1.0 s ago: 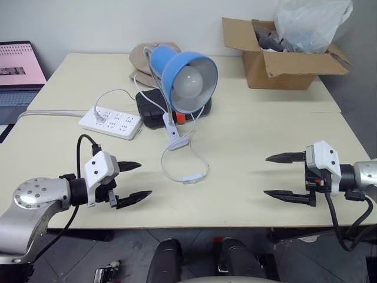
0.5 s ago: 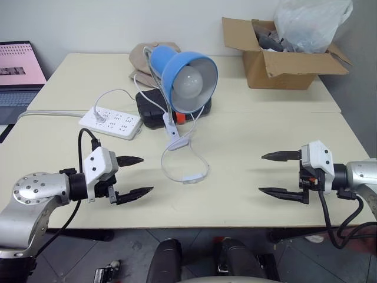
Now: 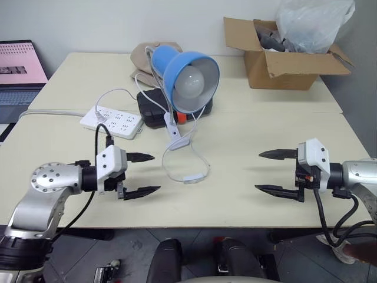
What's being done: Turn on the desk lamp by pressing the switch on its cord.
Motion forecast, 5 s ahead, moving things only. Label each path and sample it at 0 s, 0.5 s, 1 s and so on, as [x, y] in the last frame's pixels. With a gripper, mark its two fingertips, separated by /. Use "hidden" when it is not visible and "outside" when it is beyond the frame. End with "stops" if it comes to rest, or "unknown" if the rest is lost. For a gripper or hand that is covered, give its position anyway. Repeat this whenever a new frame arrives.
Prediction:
white inline cord switch: [193, 179] [193, 179] [193, 179] [195, 176] [198, 167] [201, 161] [201, 159] [201, 161] [202, 161] [206, 158] [210, 158]
left gripper: [155, 158]/[161, 187] [180, 164]/[182, 190] [188, 171]/[189, 190] [190, 174]/[192, 181] [194, 166]/[196, 172] [196, 159]/[199, 167] [197, 158]/[199, 165] [196, 159]/[199, 167] [197, 159]/[200, 167] [202, 156]/[203, 163] [203, 149]/[204, 164]
right gripper: [259, 155]/[254, 186] [256, 157]/[249, 186] [254, 160]/[247, 189] [250, 158]/[243, 187] [230, 149]/[225, 179] [207, 149]/[203, 176] [203, 153]/[200, 169] [202, 157]/[201, 167] [200, 154]/[200, 169] [225, 144]/[222, 174] [249, 152]/[241, 181]

